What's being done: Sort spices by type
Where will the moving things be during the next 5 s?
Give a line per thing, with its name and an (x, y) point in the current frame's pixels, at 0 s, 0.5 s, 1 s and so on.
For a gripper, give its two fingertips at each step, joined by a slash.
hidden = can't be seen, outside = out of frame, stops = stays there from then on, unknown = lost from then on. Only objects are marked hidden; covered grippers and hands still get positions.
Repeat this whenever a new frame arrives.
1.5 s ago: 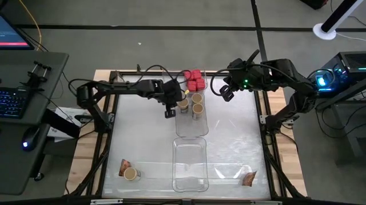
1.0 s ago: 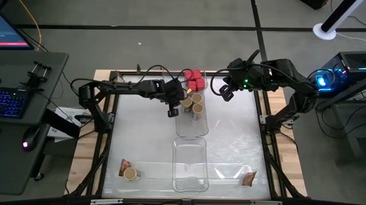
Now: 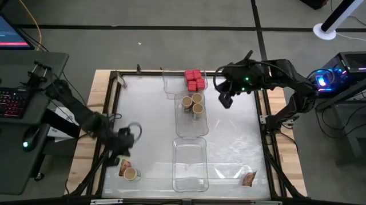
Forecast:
spice jar with tan lid: (132, 174) (131, 173) (131, 172) (142, 151) hidden (152, 121) stops
robot's left gripper: (130, 156)/(130, 156) (127, 177)/(127, 177) (133, 174)/(133, 174) (145, 138)/(145, 138) (152, 118)/(152, 118) (155, 109)/(154, 115) (151, 107)/(149, 119) (151, 111)/(150, 123) (151, 111)/(148, 124) (154, 111)/(152, 123) (154, 113)/(152, 125)
robot's right gripper: (216, 88)/(216, 88) (200, 126)/(200, 126) (197, 134)/(197, 134) (199, 129)/(199, 129) (204, 105)/(204, 105) (215, 85)/(215, 85) stops

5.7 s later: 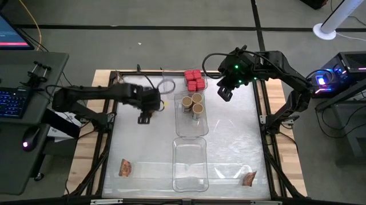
robot's left gripper: (153, 104)/(152, 113) (181, 103)/(180, 113) (187, 106)/(185, 116) (189, 105)/(188, 116) (192, 104)/(191, 115) (189, 103)/(188, 114) (170, 99)/(171, 111) (163, 92)/(166, 102) (162, 86)/(166, 96) stops
robot's right gripper: (217, 85)/(217, 85) (218, 85)/(218, 85) (219, 86)/(219, 86) (218, 90)/(218, 90) (219, 89)/(219, 89) (218, 89)/(218, 89) (211, 114)/(211, 114) (239, 158)/(239, 158) (250, 175)/(257, 174) (248, 175)/(259, 174) (246, 177)/(256, 176)

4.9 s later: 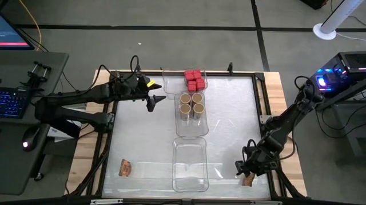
orange-brown spice packet: (249, 179) (249, 179) (238, 173) (213, 157) (198, 150) stops
robot's left gripper: (162, 87)/(166, 96) (161, 87)/(166, 97) (161, 84)/(164, 95) (158, 85)/(160, 96) (157, 85)/(159, 97) (156, 85)/(158, 97) (156, 85)/(158, 98) (155, 85)/(157, 98) (150, 82)/(153, 93) (138, 82)/(146, 89) (122, 88)/(132, 88)
robot's right gripper: (246, 177)/(256, 177) (250, 177)/(251, 177) (241, 171)/(241, 171) (209, 147)/(209, 147) (200, 149)/(201, 149) (202, 150)/(202, 150) (200, 150)/(201, 150) (198, 152)/(204, 150) (196, 143)/(203, 140) (192, 104)/(199, 101) (199, 93)/(204, 88)

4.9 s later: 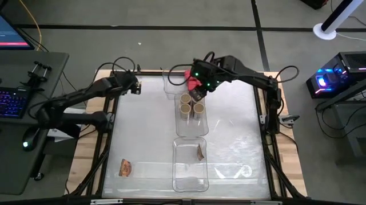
orange-brown spice packet: hidden hidden hidden hidden hidden hidden hidden hidden (167, 123) (179, 145) (185, 155)
robot's left gripper: (123, 85)/(133, 86) (118, 86)/(128, 84) (117, 88)/(128, 88) (117, 86)/(127, 86) (117, 80)/(127, 79) (117, 80)/(127, 78) (125, 80)/(126, 80) (149, 84)/(149, 84) (167, 124)/(167, 124) (176, 149)/(176, 149) (189, 157)/(189, 157)
robot's right gripper: (198, 93)/(204, 89) (200, 90)/(205, 84) (201, 89)/(205, 83) (201, 89)/(205, 83) (200, 88)/(205, 83) (199, 88)/(203, 83) (199, 87)/(203, 82) (201, 85)/(206, 79) (210, 78)/(215, 72) (212, 88)/(217, 83) (211, 95)/(215, 89)

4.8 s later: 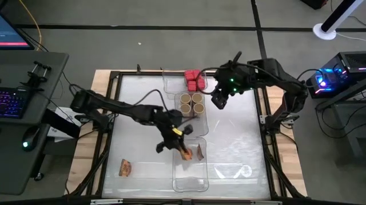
orange-brown spice packet: (186, 154) (183, 158) (183, 160) (187, 160) (189, 159) (192, 160) (194, 159) (196, 155) stops
robot's left gripper: (186, 153)/(186, 153) (190, 156)/(190, 156) (183, 160)/(183, 160) (188, 158)/(188, 158) (187, 159)/(187, 159) (191, 158)/(191, 158) (195, 159)/(191, 161) (201, 156)/(196, 158) (203, 150)/(198, 153) (191, 134)/(187, 139) (157, 144)/(154, 149)

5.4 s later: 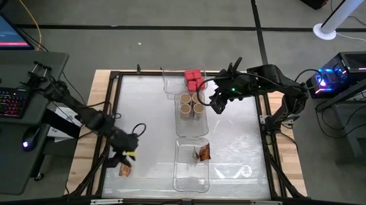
orange-brown spice packet: (125, 168) (125, 168) (125, 168) (125, 168) (125, 168) (125, 168) (125, 168) (132, 155) (158, 141) (181, 153) (184, 161)
robot's left gripper: (135, 161)/(131, 166) (118, 168)/(112, 173) (122, 165)/(115, 168) (124, 167)/(118, 168) (128, 165)/(123, 166) (129, 168)/(123, 169) (128, 170)/(123, 171) (124, 165)/(124, 165) (156, 138)/(155, 138) (180, 154)/(180, 154) (183, 161)/(183, 161)

